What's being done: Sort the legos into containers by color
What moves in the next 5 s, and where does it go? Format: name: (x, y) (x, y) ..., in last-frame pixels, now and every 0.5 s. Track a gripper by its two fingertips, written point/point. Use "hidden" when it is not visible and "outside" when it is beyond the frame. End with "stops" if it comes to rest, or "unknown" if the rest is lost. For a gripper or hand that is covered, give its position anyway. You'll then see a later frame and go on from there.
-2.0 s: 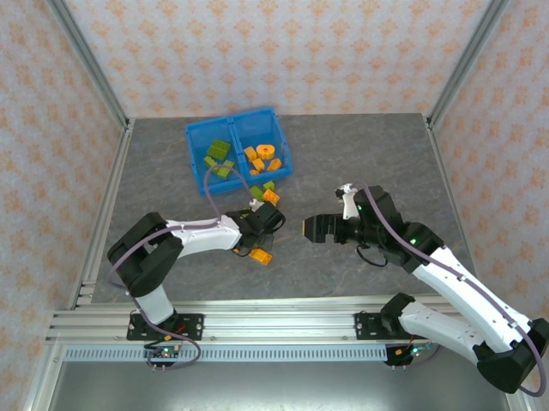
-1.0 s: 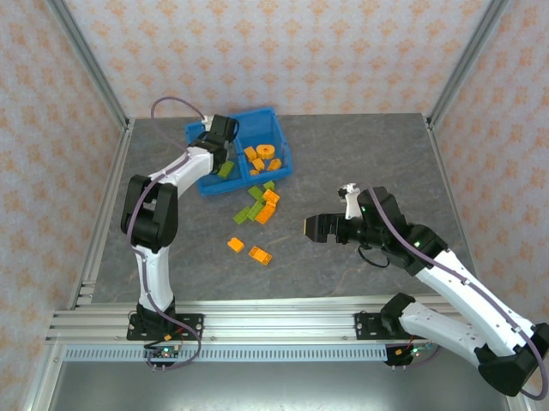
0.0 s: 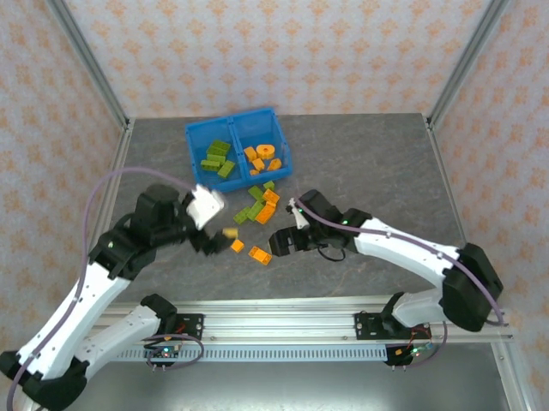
long orange lego brick: (260, 255) hidden (256, 239) hidden (259, 164) (259, 164) (259, 164) (259, 164) (259, 164) hidden (259, 164)
robot's left gripper: (217, 203)/(236, 229) (220, 253)/(226, 288) (224, 247)/(230, 283) (223, 238)/(233, 272) (215, 229)/(231, 261) (215, 229)/(230, 261) (213, 232)/(226, 265) (201, 237)/(215, 269) (200, 237)/(214, 268) (213, 240)/(223, 274) (208, 222)/(229, 250)
robot's right gripper: (274, 246)/(300, 239) (249, 264)/(269, 252) (259, 258)/(265, 253) (261, 192)/(269, 190) (257, 150)/(264, 150) (255, 152)/(267, 152) (248, 207)/(262, 205) (227, 251)/(243, 244) (233, 247)/(241, 242) (242, 214)/(249, 212) (262, 136)/(269, 137)

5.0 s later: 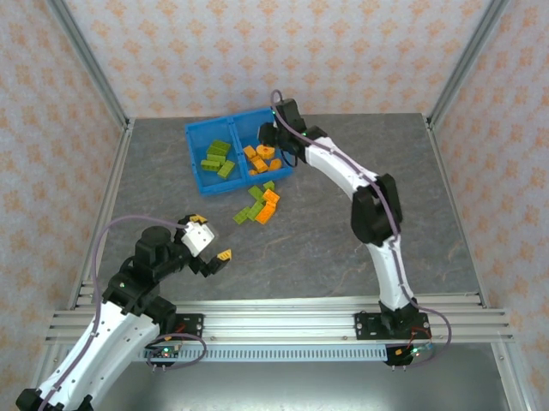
long orange lego brick: (265, 214) (265, 214) (265, 214) (265, 215) (266, 216) (270, 214) (276, 211) hidden (255, 140) stops
robot's left gripper: (208, 222)/(229, 250) (208, 221)/(229, 249) (211, 222)/(230, 252) (224, 235)/(233, 270) (223, 236)/(232, 272) (223, 237)/(231, 273) (221, 235)/(232, 270) (187, 201)/(218, 222) (165, 199)/(200, 202) (184, 207)/(214, 200) (224, 215)/(243, 217)
robot's right gripper: (262, 135)/(269, 136) (250, 126)/(262, 128) (256, 146)/(270, 146) (262, 207)/(285, 204) (256, 214)/(276, 216) (266, 216)/(274, 217) (272, 194)/(280, 194) (257, 121)/(265, 122) (247, 129)/(263, 130) (255, 133)/(276, 133) (282, 212)/(304, 210)

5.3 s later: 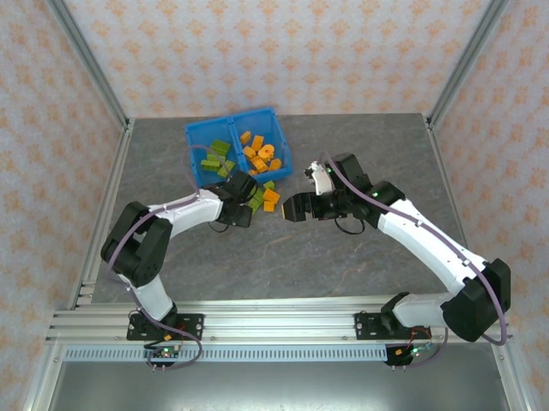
robot's left gripper: (229, 216)/(244, 219) (234, 215)/(246, 217) (233, 215)/(244, 217) (234, 218)/(245, 220) (224, 218)/(246, 218) (224, 216)/(248, 209) (227, 213)/(238, 210) (227, 203)/(236, 201) (210, 146)/(218, 143) (206, 161)/(223, 155) (246, 204)/(265, 197)

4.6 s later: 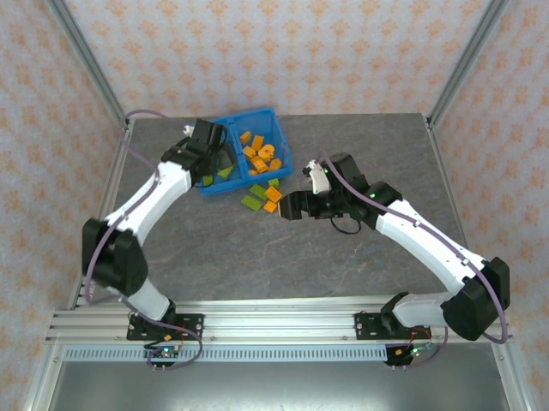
long green lego brick: (251, 203) hidden hidden hidden hidden hidden (216, 179) stops
robot's left gripper: (208, 163)/(226, 156) (244, 208)/(264, 201) (243, 205)/(260, 199) (241, 208)/(250, 205) (222, 178)/(231, 176) (206, 165)/(214, 162) (205, 164)/(227, 158) (225, 211)/(244, 242) (232, 228)/(241, 263) (230, 222)/(242, 257) (227, 220)/(240, 255)
robot's right gripper: (281, 210)/(303, 208) (283, 206)/(305, 205) (285, 205)/(308, 204) (285, 205)/(308, 204) (283, 216)/(305, 214) (283, 215)/(306, 213) (283, 210)/(307, 208) (266, 200)/(289, 195) (268, 196)/(278, 194) (277, 187)/(284, 185) (263, 137)/(271, 136)

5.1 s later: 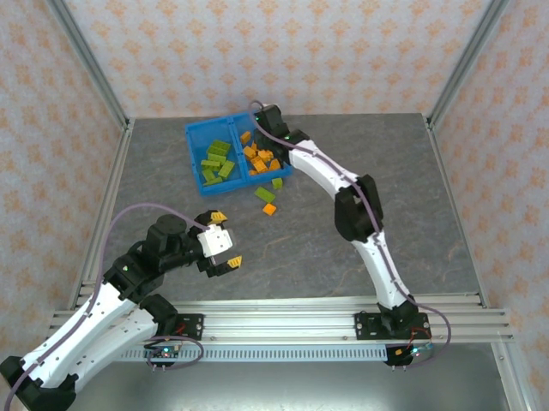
small orange lego brick: (269, 209) (269, 209) (269, 209) (269, 209) (269, 209) hidden hidden hidden hidden (250, 143) (250, 143)
robot's right gripper: (262, 135)/(269, 134) (252, 126)/(266, 124) (248, 124)/(263, 121) (266, 187)/(286, 180) (263, 214)/(285, 205) (268, 213)/(279, 208) (270, 217)/(277, 214) (256, 145)/(263, 143) (250, 135)/(263, 135) (253, 119)/(270, 120) (276, 202)/(294, 198)

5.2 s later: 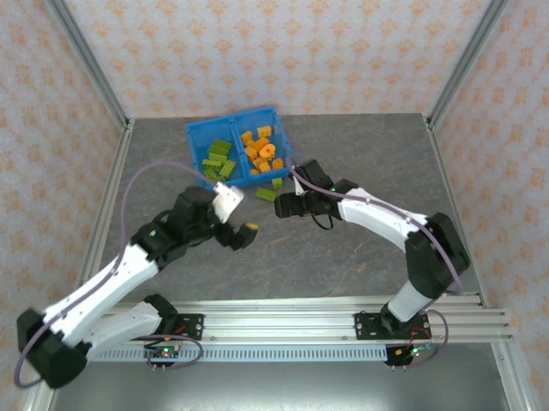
long green lego brick: (266, 194) hidden hidden (262, 208) (264, 213) hidden hidden hidden hidden hidden (239, 218)
robot's left gripper: (231, 206)/(255, 227) (257, 197)/(278, 193) (258, 196)/(276, 187) (252, 199)/(269, 191) (253, 202)/(265, 197) (254, 213)/(279, 213) (254, 219)/(273, 218) (251, 212)/(267, 211) (225, 183)/(249, 176) (243, 217)/(264, 209) (243, 218)/(251, 215)
robot's right gripper: (280, 208)/(300, 205) (302, 197)/(329, 197) (307, 201)/(335, 201) (307, 201)/(335, 201) (307, 201)/(335, 201) (306, 202)/(334, 202) (307, 204)/(335, 204) (298, 217)/(326, 215) (299, 214)/(326, 213) (299, 214)/(326, 213) (296, 218)/(322, 217)

